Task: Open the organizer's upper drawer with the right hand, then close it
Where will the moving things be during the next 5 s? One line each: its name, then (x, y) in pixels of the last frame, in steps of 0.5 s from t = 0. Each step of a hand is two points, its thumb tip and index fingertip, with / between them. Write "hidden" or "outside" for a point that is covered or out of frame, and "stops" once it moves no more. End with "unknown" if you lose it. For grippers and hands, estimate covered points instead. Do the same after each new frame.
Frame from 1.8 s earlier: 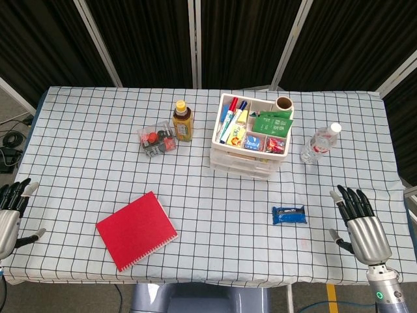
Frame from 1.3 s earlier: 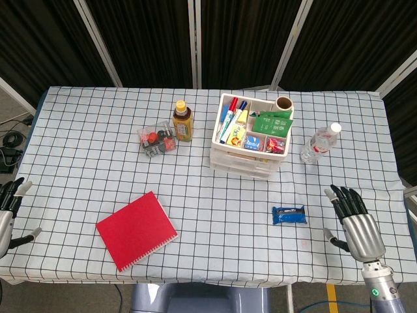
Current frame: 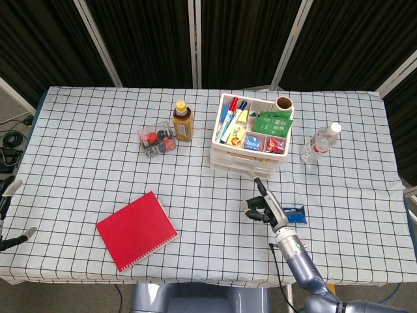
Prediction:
clear plastic drawer: (246, 151) (246, 151) (246, 151) (246, 151) (244, 152) (241, 157) (238, 162) stops
right robot hand: (247, 211)/(250, 173) (235, 201)/(243, 171) (232, 194)/(240, 168) (230, 191)/(237, 165) (228, 189)/(234, 167) (229, 196)/(233, 172) (230, 205)/(233, 177) (235, 217)/(235, 185) (247, 212)/(244, 178) (248, 205)/(243, 172) (240, 199)/(237, 167)

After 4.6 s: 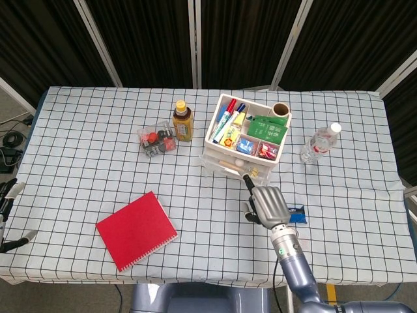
clear plastic drawer: (238, 162) (238, 162) (237, 165) (236, 168) (236, 170) (235, 173) stops
right robot hand: (246, 203)/(240, 171) (238, 198)/(236, 166) (236, 196)/(232, 170) (234, 195)/(229, 174) (234, 198)/(227, 177) (236, 201)/(228, 184) (232, 203)/(225, 175) (229, 201)/(222, 172) (229, 191)/(222, 163) (228, 188)/(222, 161) (227, 187)/(224, 169)

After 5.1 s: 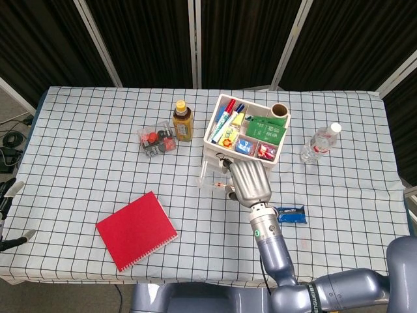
left robot hand: (35, 231)/(23, 183) (33, 230)/(20, 181) (32, 230)/(19, 181) (31, 229)/(17, 181) (33, 230)/(21, 182) (36, 227)/(25, 179) (32, 223)/(18, 175) (27, 220)/(11, 171) stops
right robot hand: (227, 186)/(224, 171) (233, 177)/(230, 166) (231, 178)/(229, 166) (231, 181)/(225, 168) (230, 180)/(222, 172) (231, 179)/(223, 169) (231, 179)/(222, 167) (230, 176)/(218, 165) stops

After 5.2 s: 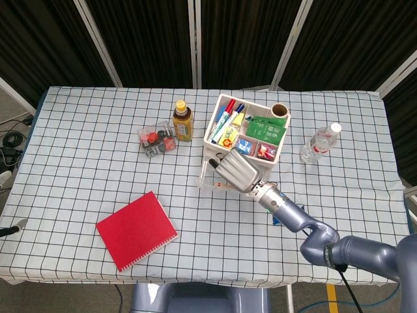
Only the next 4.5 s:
small white bundle with black loop: (226, 164) (226, 164) (226, 164) (225, 166) (226, 169) (235, 169) (260, 164) (299, 168) (307, 188) (321, 173)
left robot hand: (27, 220)/(11, 172) (27, 220)/(12, 172) (29, 221)/(13, 173) (29, 221)/(14, 173) (29, 222)/(14, 174) (29, 223)/(14, 175) (28, 224)/(13, 175) (30, 226)/(15, 177) (33, 228)/(20, 179) (36, 231)/(23, 183)
right robot hand: (227, 176)/(215, 168) (228, 174)/(218, 166) (227, 173)/(220, 167) (227, 173)/(220, 167) (228, 176)/(222, 170) (236, 176)/(230, 171) (262, 171)/(255, 166) (307, 172)/(300, 163) (344, 181)/(338, 161) (362, 186)/(357, 162)

